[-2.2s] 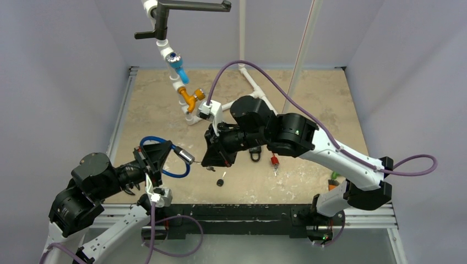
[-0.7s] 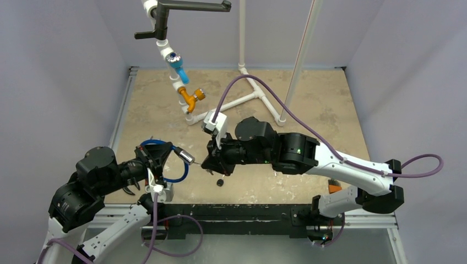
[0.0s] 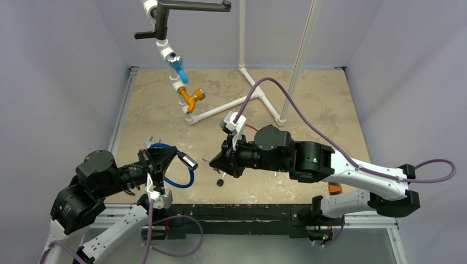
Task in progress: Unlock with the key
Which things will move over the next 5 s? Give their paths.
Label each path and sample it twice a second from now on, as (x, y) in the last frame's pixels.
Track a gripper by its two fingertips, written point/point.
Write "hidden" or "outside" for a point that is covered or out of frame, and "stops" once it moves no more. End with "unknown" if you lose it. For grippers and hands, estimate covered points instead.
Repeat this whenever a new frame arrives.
bunch of keys: (212, 165) (209, 170) (207, 171) (207, 169) (207, 169) (206, 170) stops
robot's right gripper: (210, 163)/(210, 163) (208, 169)/(208, 169) (204, 169)/(204, 169) stops

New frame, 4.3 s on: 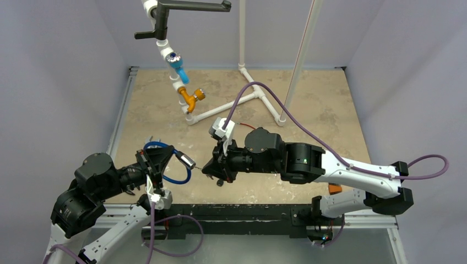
blue cable lock: (169, 163) (168, 163) (167, 164) (163, 161) (159, 158) (161, 158) (164, 160) (170, 165) stops
bunch of keys: (205, 172) (205, 172) (204, 173) (201, 172) (198, 171) (198, 171) (198, 169) (197, 163) (202, 172) (208, 187) (207, 187)
robot's right gripper: (203, 169)/(203, 169) (203, 168)/(203, 168) (202, 169)/(202, 169) (200, 170)/(200, 170) (195, 168)/(195, 168) (196, 169)/(196, 169) (196, 165)/(196, 165) (195, 160)/(195, 160) (206, 163)/(206, 163) (205, 186)/(205, 186) (206, 181)/(206, 181)

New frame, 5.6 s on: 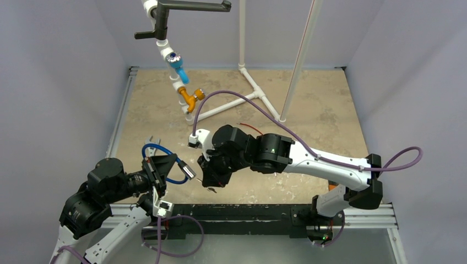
bunch of keys: (207, 185) (206, 183) (205, 182) (205, 181) (204, 180) (201, 179) stops
robot's right gripper: (203, 183)/(203, 183) (200, 182)/(200, 182) (202, 180)/(202, 180) (203, 179)/(203, 179) (201, 178)/(201, 178) (198, 176)/(198, 176) (197, 175)/(197, 175) (194, 174)/(194, 174) (195, 170)/(195, 170) (194, 173)/(196, 169) (194, 171)/(200, 159)

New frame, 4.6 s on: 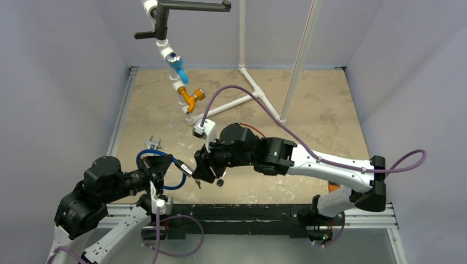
blue cable lock: (164, 169) (167, 170) (168, 170) (172, 172) (197, 178) (197, 180) (196, 179) (196, 182) (196, 184) (194, 187) (188, 191)
bunch of keys: (196, 179) (199, 177) (199, 176) (201, 172) (210, 166) (210, 165) (212, 159) (210, 160) (208, 163) (206, 165) (203, 168)
robot's left gripper: (174, 159)/(174, 159) (176, 158)/(176, 158) (176, 158)/(176, 158) (176, 154)/(176, 164) (186, 159)/(185, 187) (197, 171)/(197, 174) (196, 168)/(197, 172) (197, 165)/(198, 168) (197, 170)/(197, 173) (197, 172)/(197, 175) (195, 177)/(195, 181)
robot's right gripper: (193, 174)/(198, 165) (194, 172)/(201, 158) (186, 175)/(191, 163) (188, 170)/(190, 165) (195, 170)/(197, 165) (195, 172)/(197, 167) (193, 171)/(201, 153) (230, 131)/(230, 131) (218, 138)/(218, 138) (209, 145)/(209, 145) (203, 149)/(203, 149)

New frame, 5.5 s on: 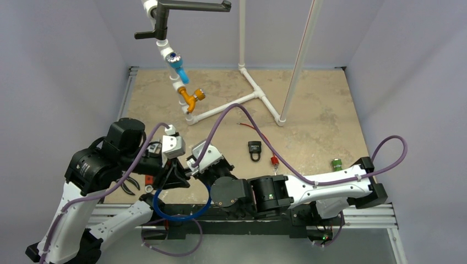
blue cable lock: (182, 195) (184, 187) (183, 184) (182, 183) (180, 179) (178, 163) (178, 151) (178, 147) (183, 154) (189, 161) (191, 165)
bunch of keys: (201, 171) (204, 168) (206, 168) (205, 168) (204, 167) (203, 159) (201, 153) (203, 150) (203, 153) stops
robot's left gripper: (191, 179)/(191, 183) (191, 176)/(190, 180) (191, 174)/(191, 178) (190, 173)/(190, 178) (188, 174)/(188, 178) (185, 153)/(185, 158) (183, 145)/(184, 149) (184, 143)/(185, 147) (189, 147)/(189, 152) (190, 152)/(190, 158) (194, 152)/(194, 158)
robot's right gripper: (200, 151)/(200, 151) (216, 157)/(226, 147) (209, 173)/(215, 159) (203, 174)/(206, 162) (200, 167)/(200, 167) (200, 150)/(200, 150) (200, 147)/(200, 147) (198, 144)/(200, 145) (219, 129)/(225, 123) (224, 156)/(229, 137) (206, 175)/(205, 158)

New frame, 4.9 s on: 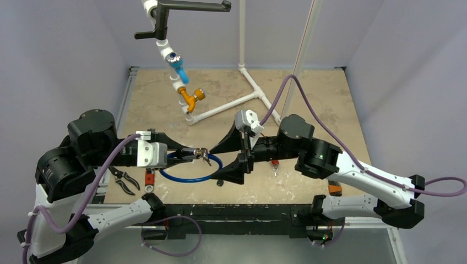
blue cable lock: (190, 165) (193, 165) (205, 160) (221, 155) (225, 144) (224, 135) (223, 136) stops
bunch of keys: (206, 156) (203, 147) (204, 143) (231, 128) (240, 109) (238, 107) (236, 110) stops
white pipe frame with faucets: (219, 66) (219, 66) (219, 66) (219, 66) (219, 66) (218, 66) (213, 69) (208, 72) (208, 71) (210, 67) (211, 66)
robot's left gripper: (194, 153)/(194, 158) (192, 148)/(192, 153) (195, 138)/(196, 143) (213, 134)/(214, 137) (218, 119)/(219, 122) (219, 103)/(222, 111) (221, 102)/(228, 119) (196, 120)/(203, 143) (199, 122)/(201, 145) (203, 126)/(201, 151) (195, 128)/(196, 157)
robot's right gripper: (211, 174)/(210, 154) (211, 163)/(211, 162) (228, 156)/(229, 155) (238, 162)/(238, 162) (240, 148)/(241, 148) (240, 141)/(241, 141) (233, 143)/(242, 142) (225, 128)/(239, 126) (231, 130)/(241, 126) (232, 128)/(244, 122) (229, 135)/(243, 127)

